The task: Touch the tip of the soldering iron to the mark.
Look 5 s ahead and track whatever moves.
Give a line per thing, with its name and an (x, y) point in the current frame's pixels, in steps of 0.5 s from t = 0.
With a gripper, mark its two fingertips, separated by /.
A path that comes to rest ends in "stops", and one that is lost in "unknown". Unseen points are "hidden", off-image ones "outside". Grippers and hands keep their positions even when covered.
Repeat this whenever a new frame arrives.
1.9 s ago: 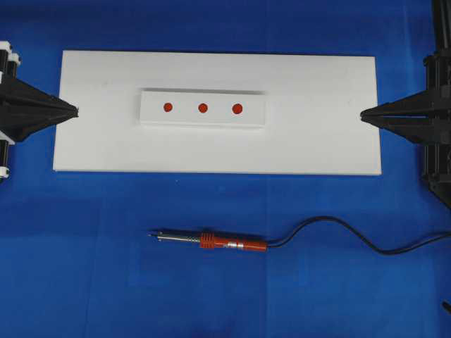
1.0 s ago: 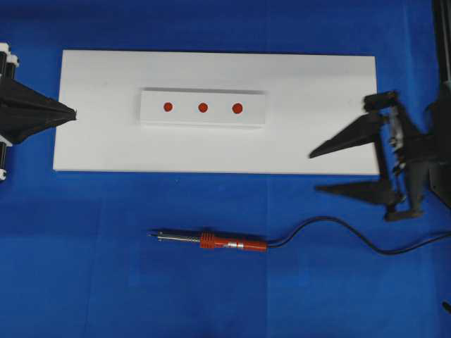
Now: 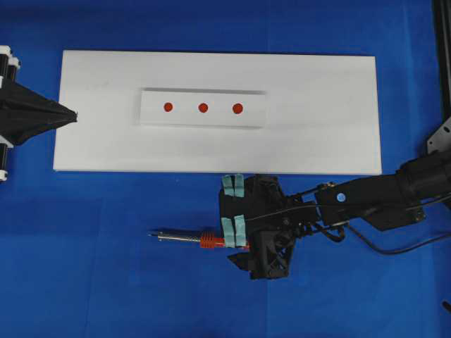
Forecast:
red-handled soldering iron: (209, 241) (209, 241) (209, 239) (215, 237) (221, 215) (226, 188) (232, 159) (239, 118) (246, 94) (262, 97) (270, 98)
robot's right gripper: (227, 263)/(228, 219) (217, 266)/(221, 225) (221, 248)/(221, 243) (222, 248)/(222, 242) (244, 230)/(245, 223) (246, 225)/(246, 218) (245, 161)/(246, 154) (253, 104)/(254, 97) (255, 101)/(256, 95) (283, 104)/(284, 97) (282, 104)/(283, 97)

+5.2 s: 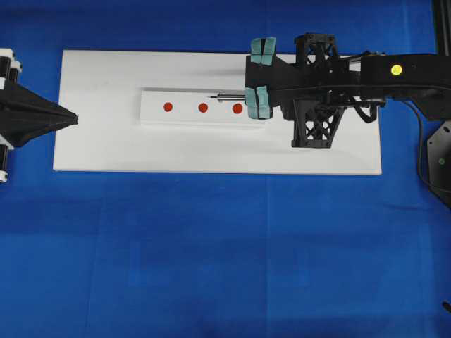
red-handled soldering iron: (268, 98) (266, 98) (246, 105) (228, 107) (222, 108) (221, 108) (221, 108) (221, 108) (221, 107) (228, 94) (243, 85)
robot's right gripper: (282, 104)/(283, 97) (280, 104)/(281, 97) (262, 111)/(262, 105) (239, 113)/(240, 107) (236, 110)/(237, 104) (236, 112)/(237, 107) (236, 112)/(237, 106) (236, 112)/(237, 107) (236, 113)/(237, 107) (238, 96)/(239, 90) (246, 88)/(247, 81)

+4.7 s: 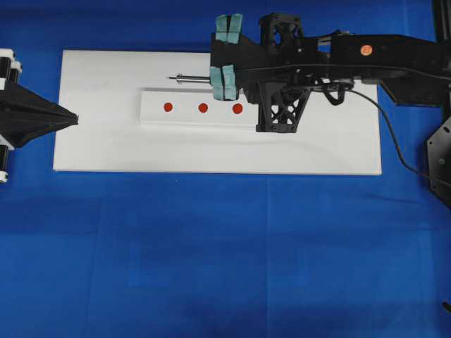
red-handled soldering iron: (233, 82) (249, 87) (252, 97) (256, 106) (257, 114) (256, 112) (256, 111) (256, 111) (256, 111) (258, 103) (269, 95)
robot's right gripper: (244, 87)/(245, 81) (262, 93)/(263, 86) (283, 99)/(284, 93) (278, 108)/(279, 102) (270, 119)/(270, 113) (269, 115)/(270, 110) (270, 116)/(270, 110) (270, 116)/(270, 110) (270, 116)/(270, 110) (269, 109)/(270, 103) (273, 89)/(274, 82)

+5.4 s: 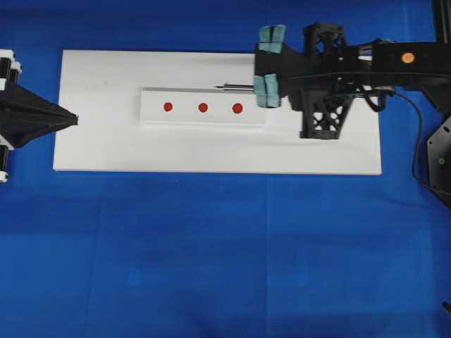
red-handled soldering iron: (278, 89) (300, 93) (297, 104) (293, 110) (291, 111) (291, 111) (291, 110) (291, 108) (295, 96) (304, 82) (310, 89)
robot's right gripper: (289, 96)/(290, 90) (310, 99)/(311, 93) (312, 110)/(313, 104) (307, 116)/(308, 110) (308, 116)/(309, 110) (307, 116)/(308, 110) (306, 116)/(307, 110) (306, 116)/(307, 110) (301, 103)/(302, 97) (318, 79)/(319, 72) (316, 96)/(317, 89)

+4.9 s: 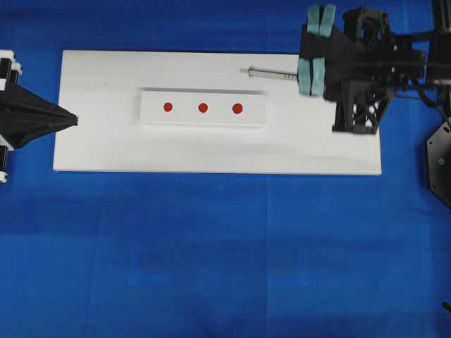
red-handled soldering iron: (311, 78) (304, 147) (300, 209) (265, 225) (219, 228) (210, 232) (211, 235) (213, 239) stops
robot's right gripper: (317, 88)/(319, 81) (315, 157)/(316, 150) (315, 224)/(317, 216) (280, 231)/(281, 224) (223, 228)/(224, 221) (223, 238)/(224, 231) (225, 246)/(225, 240) (223, 241)/(224, 235) (219, 267)/(224, 225) (225, 254)/(232, 208) (234, 246)/(242, 195)

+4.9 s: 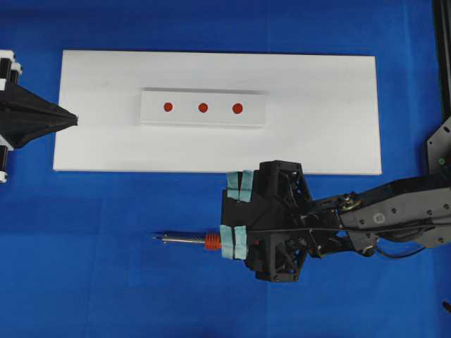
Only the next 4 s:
robot's right gripper: (235, 249)/(243, 198) (220, 179)/(231, 130) (210, 138)/(224, 89) (283, 124)/(297, 73) (358, 117)/(370, 65) (369, 133)/(378, 88) (367, 136)/(376, 92) stops

